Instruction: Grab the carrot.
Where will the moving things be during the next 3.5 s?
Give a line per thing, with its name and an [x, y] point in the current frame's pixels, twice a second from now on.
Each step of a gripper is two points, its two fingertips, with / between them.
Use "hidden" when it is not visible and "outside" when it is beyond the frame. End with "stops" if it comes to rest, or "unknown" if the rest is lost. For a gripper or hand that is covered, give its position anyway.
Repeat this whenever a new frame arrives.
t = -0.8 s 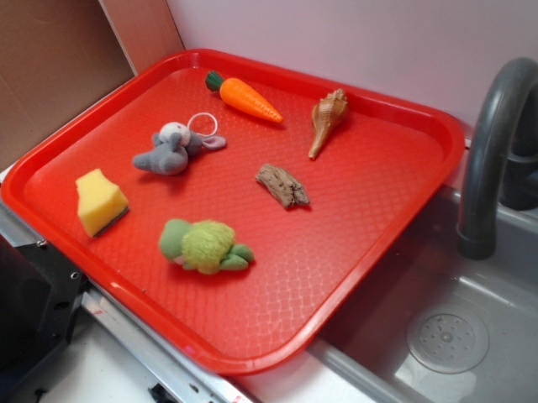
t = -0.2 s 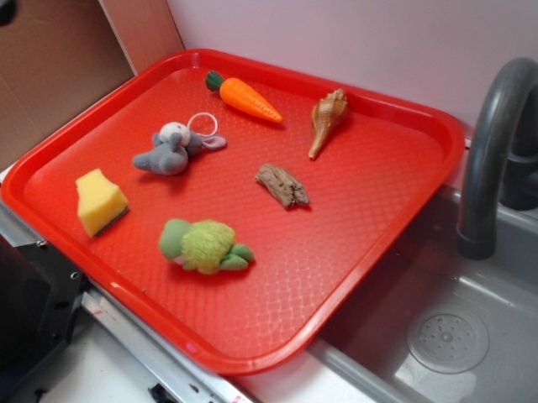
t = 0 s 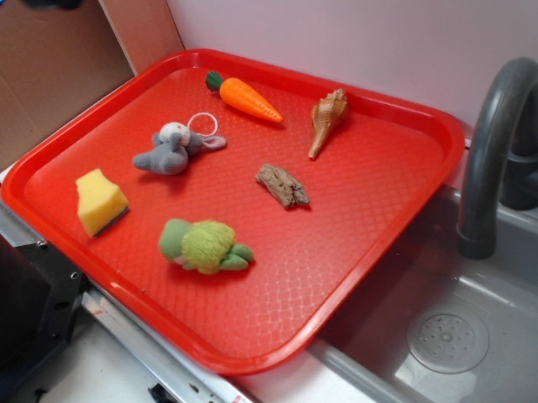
orange toy carrot: [243, 97] [243, 97] [243, 97] [243, 97] [243, 97] [244, 97] [239, 90] [211, 50]
robot's right gripper: outside outside outside [205, 47]/[266, 34] [228, 86]/[285, 77] [227, 109]/[282, 102] [235, 107]/[274, 103] [205, 45]/[243, 53]

